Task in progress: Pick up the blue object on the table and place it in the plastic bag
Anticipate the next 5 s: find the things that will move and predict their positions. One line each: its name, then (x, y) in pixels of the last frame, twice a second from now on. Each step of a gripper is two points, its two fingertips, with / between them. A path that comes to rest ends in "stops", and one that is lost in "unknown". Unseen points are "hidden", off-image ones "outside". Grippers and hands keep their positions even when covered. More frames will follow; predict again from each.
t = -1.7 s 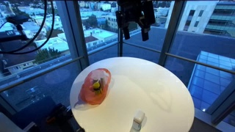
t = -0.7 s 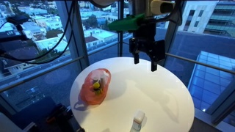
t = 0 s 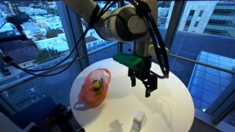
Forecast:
small white and blue container: (138, 120) (138, 120) (138, 120) (138, 120) (138, 118) (138, 114) (134, 98) (126, 82) (115, 72) (112, 72) (108, 70)
gripper: (147, 96)/(134, 87) (144, 109)/(134, 97) (143, 110)/(133, 98) (143, 120)/(134, 106) (144, 125)/(137, 113) (143, 120)/(139, 113) (141, 98)/(136, 94) (128, 78)/(123, 75) (120, 71)/(115, 68) (118, 71)/(114, 69) (113, 70)/(108, 68)

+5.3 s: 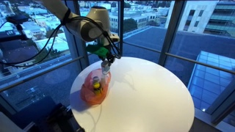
small white and blue container: (105, 68) (100, 65) (96, 68) (94, 77) (93, 80) (92, 83) (92, 86) stops
gripper: (110, 66)/(105, 64) (104, 63)/(99, 62) (100, 67)/(95, 65) (99, 75)/(93, 73) (97, 80)/(92, 78) (97, 82)/(91, 80) (96, 86)/(90, 84) (97, 86)/(92, 85) (101, 85)/(89, 82) (104, 80)/(92, 76) (105, 69)/(92, 65)

